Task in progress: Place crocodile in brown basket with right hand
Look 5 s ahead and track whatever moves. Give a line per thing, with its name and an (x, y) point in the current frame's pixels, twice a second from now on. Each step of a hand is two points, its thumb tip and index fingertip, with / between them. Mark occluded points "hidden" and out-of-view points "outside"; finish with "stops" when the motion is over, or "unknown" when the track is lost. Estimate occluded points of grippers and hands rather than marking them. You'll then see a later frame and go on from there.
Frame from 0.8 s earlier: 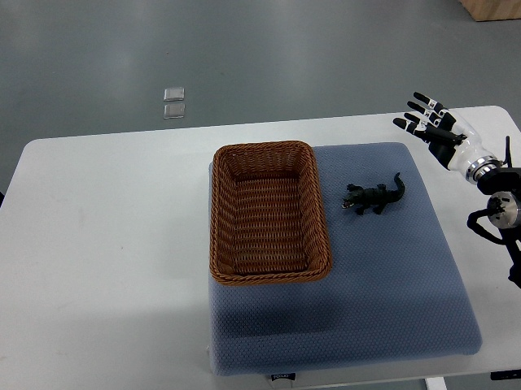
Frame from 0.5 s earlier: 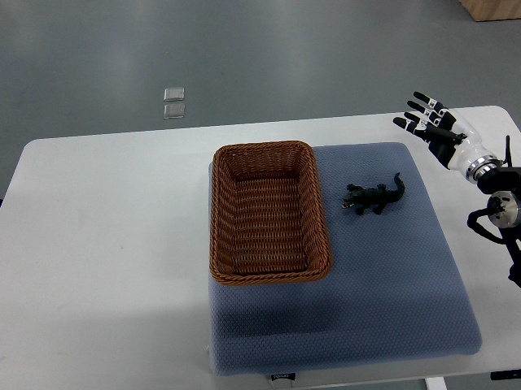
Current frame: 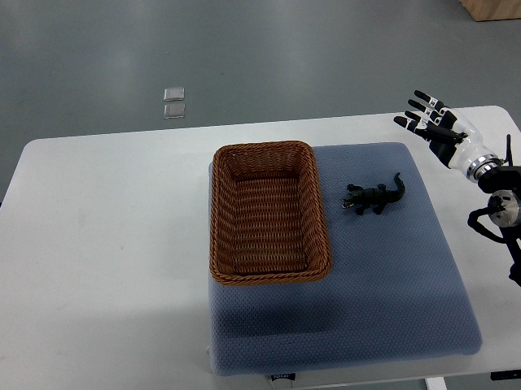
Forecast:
white and black robot hand: (396, 119)/(415, 93) (399, 117)/(419, 90) (404, 116)/(424, 89) (402, 118)/(423, 89) (397, 128)/(415, 93) (385, 160)/(387, 110) (388, 185)/(368, 136) (392, 200)/(360, 156) (392, 204)/(360, 164) (392, 208)/(360, 174) (389, 209)/(361, 181)

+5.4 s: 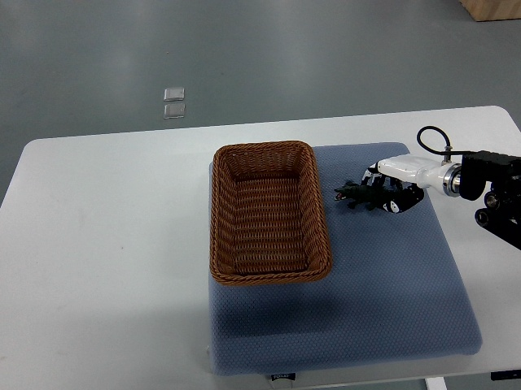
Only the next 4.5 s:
dark toy crocodile: (369, 194) (370, 179) (328, 136) (310, 168) (293, 200) (275, 232) stops
white and black robot hand: (387, 208)/(363, 182) (387, 193)/(366, 166) (349, 153)/(324, 124) (332, 170)/(301, 135) (314, 188)/(277, 145) (297, 206)/(254, 155) (323, 141)/(317, 83) (367, 105)/(384, 62) (393, 104)/(411, 76) (396, 119)/(415, 93)

